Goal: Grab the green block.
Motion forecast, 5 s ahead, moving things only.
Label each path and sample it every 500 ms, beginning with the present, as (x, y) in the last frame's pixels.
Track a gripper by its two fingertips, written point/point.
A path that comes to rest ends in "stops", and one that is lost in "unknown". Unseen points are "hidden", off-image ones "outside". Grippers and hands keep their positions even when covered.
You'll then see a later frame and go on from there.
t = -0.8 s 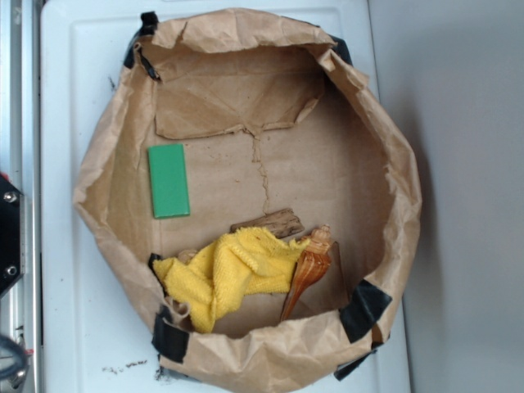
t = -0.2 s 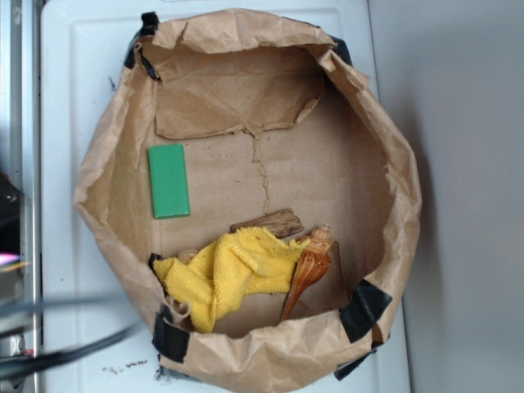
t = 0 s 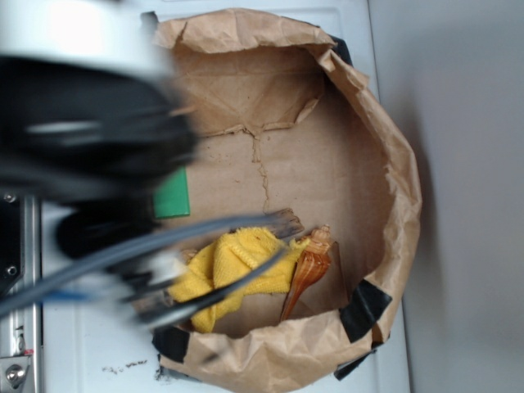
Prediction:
green block: (169, 181) (169, 181) (169, 181) (169, 181) (169, 181) (169, 181) (169, 181) (172, 183) (182, 182) (175, 185) (165, 189)
gripper: (106, 176)/(156, 266) (185, 147)/(241, 223) (203, 134)/(262, 198) (213, 133)/(267, 186) (195, 135)/(244, 186) (169, 136)/(214, 188) (154, 148)/(189, 207) (153, 159)/(185, 219) (163, 160)/(210, 212) (158, 163)/(211, 212) (148, 162)/(201, 213)

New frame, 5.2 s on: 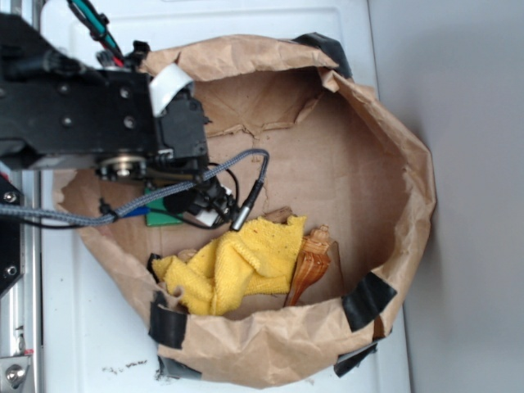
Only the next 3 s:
green block: (165, 189) (165, 189) hidden (191, 178) (187, 175) hidden (172, 148)
yellow cloth: (233, 268) (233, 267) (233, 265) (237, 267) (237, 267) (239, 272) (241, 278)
brown piece of wood: (267, 227) (267, 227) (267, 227) (281, 227) stops
gripper: (149, 159)/(202, 212) (146, 166)/(209, 208) (154, 184)/(215, 223) (169, 179)/(227, 217) (168, 174)/(226, 215) (156, 164)/(201, 221) (147, 151)/(187, 225)

